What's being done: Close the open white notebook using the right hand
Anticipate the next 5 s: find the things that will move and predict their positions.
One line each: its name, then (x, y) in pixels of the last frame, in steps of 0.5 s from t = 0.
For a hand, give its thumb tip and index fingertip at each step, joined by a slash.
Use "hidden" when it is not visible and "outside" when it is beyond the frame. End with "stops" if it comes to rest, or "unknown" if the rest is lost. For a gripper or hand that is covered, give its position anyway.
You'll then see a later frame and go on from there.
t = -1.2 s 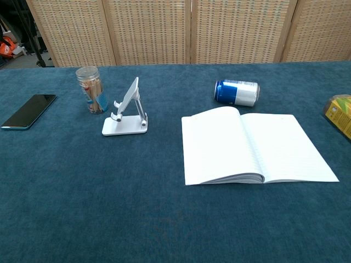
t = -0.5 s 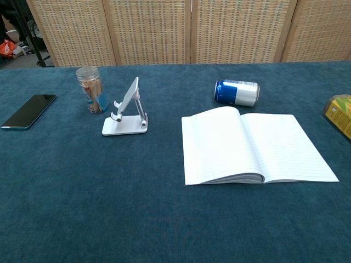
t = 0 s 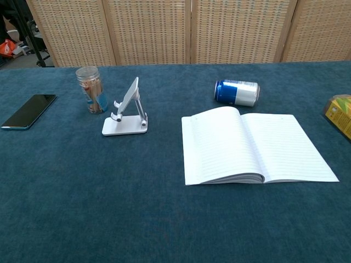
right robot hand: outside outside (311, 165)/(287, 98) (273, 173)/(256, 111) (252, 182)/(236, 120) (239, 181)/(223, 123) (233, 181)/(219, 125) (230, 183)/(217, 128) (229, 186)/(215, 132) (226, 188)/(212, 134) (224, 181)/(211, 131)

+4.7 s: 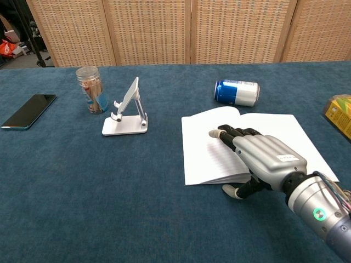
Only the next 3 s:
white notebook with yellow spine: (254, 147) (254, 143) (257, 135) (266, 128) (275, 122) (286, 119) (288, 131)
right robot hand: (224, 187)/(210, 133) (224, 177)/(212, 129) (234, 161)/(221, 122) (250, 144)/(242, 104) (263, 137)/(259, 88) (278, 121)/(280, 70) (302, 106)/(304, 51)

